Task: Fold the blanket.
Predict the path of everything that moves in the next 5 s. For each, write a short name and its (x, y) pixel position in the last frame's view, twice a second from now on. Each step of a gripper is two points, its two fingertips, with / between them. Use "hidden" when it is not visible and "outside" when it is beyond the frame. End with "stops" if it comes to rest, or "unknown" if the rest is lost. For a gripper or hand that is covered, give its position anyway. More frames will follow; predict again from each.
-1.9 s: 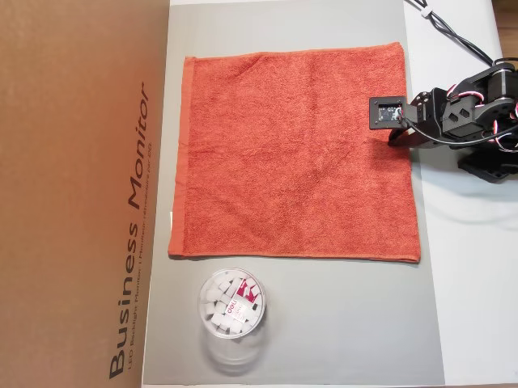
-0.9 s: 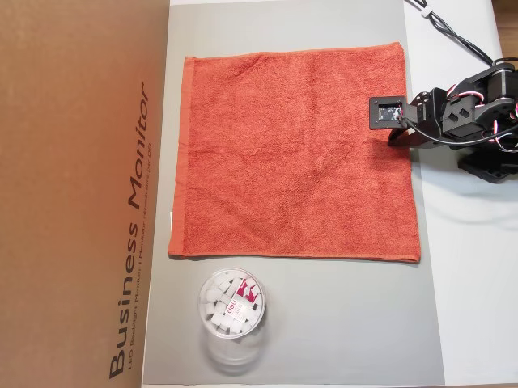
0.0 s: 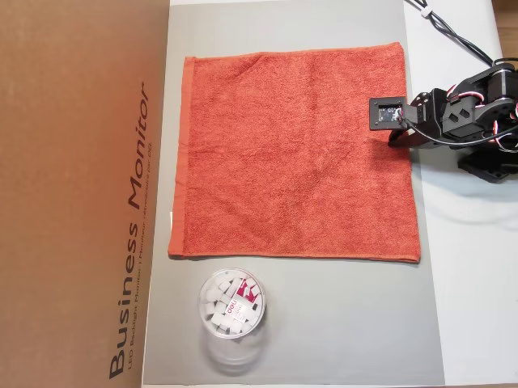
gripper: (389, 142)/(389, 142) (397, 138)/(397, 138) (389, 140)/(389, 140) (390, 154)/(390, 154) (410, 188)/(400, 180) (444, 218)/(418, 209) (448, 206)/(418, 201) (443, 223)/(413, 215) (443, 235)/(414, 227) (429, 248)/(401, 240) (422, 257)/(394, 249)

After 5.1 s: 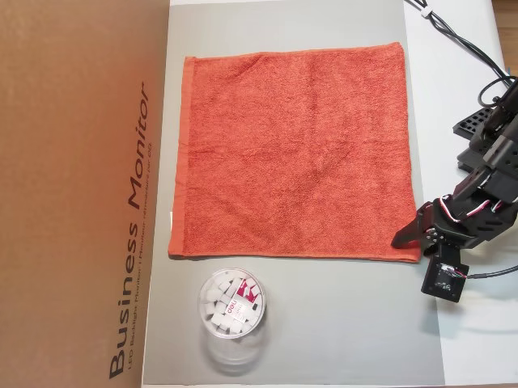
orange towel: (295, 154) (295, 154) (295, 154) (295, 154) (296, 154) (301, 158) (301, 160) (295, 157) (289, 153) (280, 149) (270, 144)
gripper: (421, 256)/(397, 249) (421, 256)/(415, 254) (418, 255)/(399, 249) (404, 251)/(395, 247) (404, 250)/(403, 250) (412, 254)/(411, 253) (404, 253)/(403, 253) (387, 242)/(386, 241) (362, 212)/(361, 211) (328, 168)/(327, 167) (287, 125)/(287, 124)

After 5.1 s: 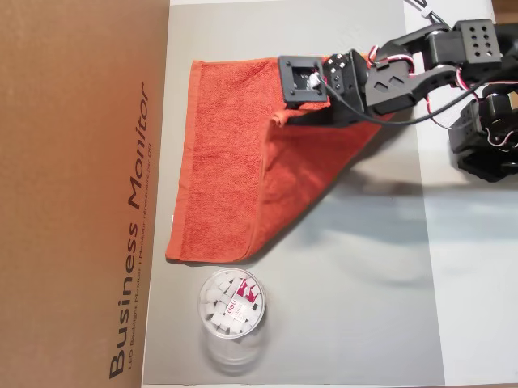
orange towel: (268, 143) (267, 136) (265, 129) (265, 126) stops
gripper: (281, 117)/(281, 116) (252, 79)/(252, 78) (233, 43)/(233, 43) (237, 50)/(237, 49) (223, 49)/(223, 49) (218, 49)/(218, 49) (218, 58)/(218, 58) (217, 63)/(217, 62) (217, 61)/(225, 46) (239, 43)/(247, 24) (265, 36)/(270, 23)

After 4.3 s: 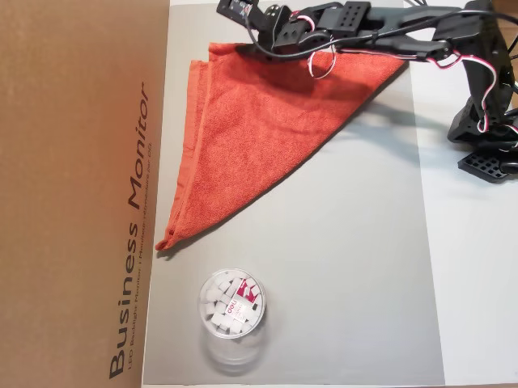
gripper: (234, 46)/(242, 29) (250, 38)/(258, 18) (289, 29)/(289, 28) (333, 26)/(333, 26) (355, 40)/(356, 40) (387, 65)/(394, 66) (408, 59)/(421, 68) (388, 49)/(401, 57) (387, 63)/(401, 68) (385, 60)/(404, 69) (383, 63)/(399, 70)

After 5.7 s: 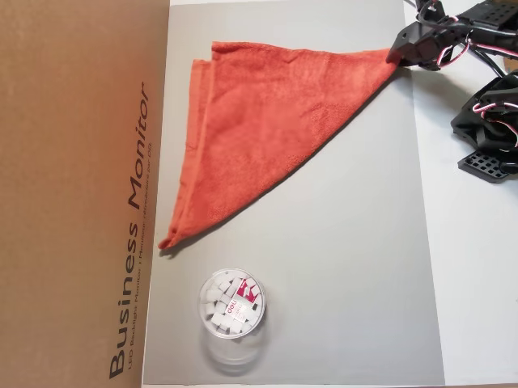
orange towel: (265, 124) (276, 116) (283, 110) (285, 105) (284, 102) (281, 102) (276, 107) (269, 115) (265, 122) (261, 129) (253, 138)
gripper: (388, 61)/(391, 62) (403, 50)/(405, 50) (404, 33)/(406, 33) (404, 1)/(406, 1) outside outside outside outside (266, 28)/(267, 25) (226, 77)/(227, 74) (204, 145)/(204, 142)

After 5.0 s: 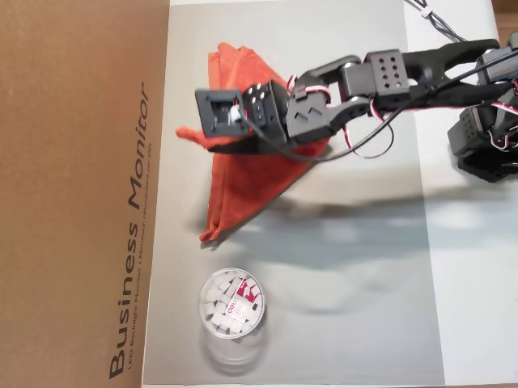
gripper: (204, 145)/(204, 142) (217, 194)/(216, 191) (227, 206)/(225, 204) (229, 227)/(221, 218) (231, 233)/(220, 222) (246, 231)/(240, 226) (243, 235)/(237, 230) (227, 214)/(221, 208) (232, 174)/(230, 168) (264, 107)/(264, 107) (323, 96)/(323, 96)

